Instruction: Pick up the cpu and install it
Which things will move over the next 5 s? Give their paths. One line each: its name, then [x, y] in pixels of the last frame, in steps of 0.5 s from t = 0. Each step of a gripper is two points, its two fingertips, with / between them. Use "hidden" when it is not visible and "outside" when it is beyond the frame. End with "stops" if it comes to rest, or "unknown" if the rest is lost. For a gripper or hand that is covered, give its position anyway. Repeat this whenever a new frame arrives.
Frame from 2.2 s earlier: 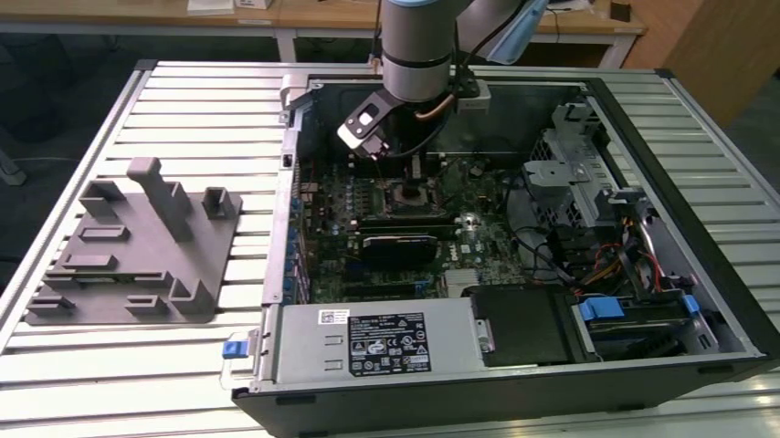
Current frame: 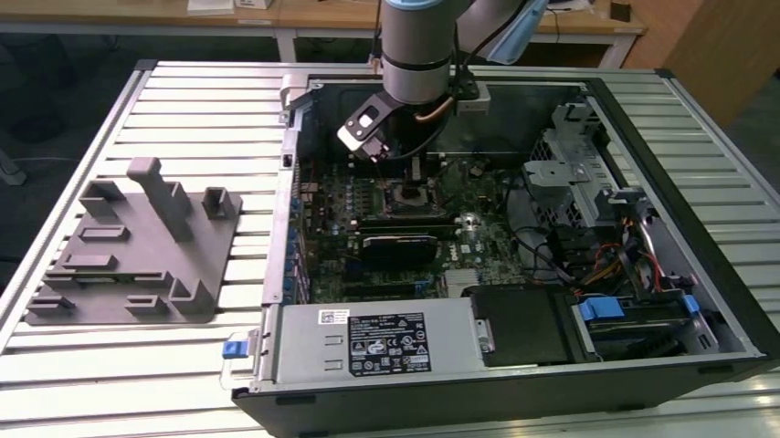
gripper: [409, 194]/[409, 194] [409, 195]/[409, 194] [409, 195]/[409, 195] [409, 196]/[409, 195] [409, 196]/[409, 195] [409, 195]/[409, 194] [410, 191]/[410, 191] [410, 187]/[410, 186] [411, 181]/[411, 181] stops

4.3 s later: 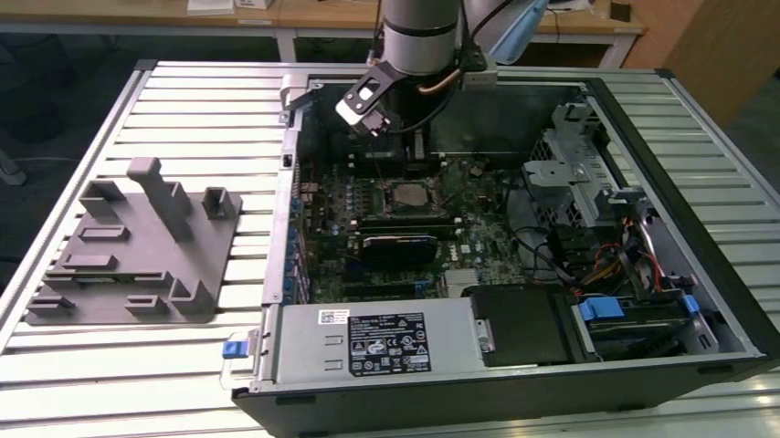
gripper: [412, 178]/[412, 177] [412, 175]/[412, 175] [412, 175]/[412, 175] [412, 175]/[412, 175] [412, 174]/[412, 173] [413, 167]/[413, 167] [414, 161]/[414, 160] [414, 159]/[414, 159] [415, 159]/[415, 159] [419, 159]/[419, 159] [424, 159]/[424, 158]

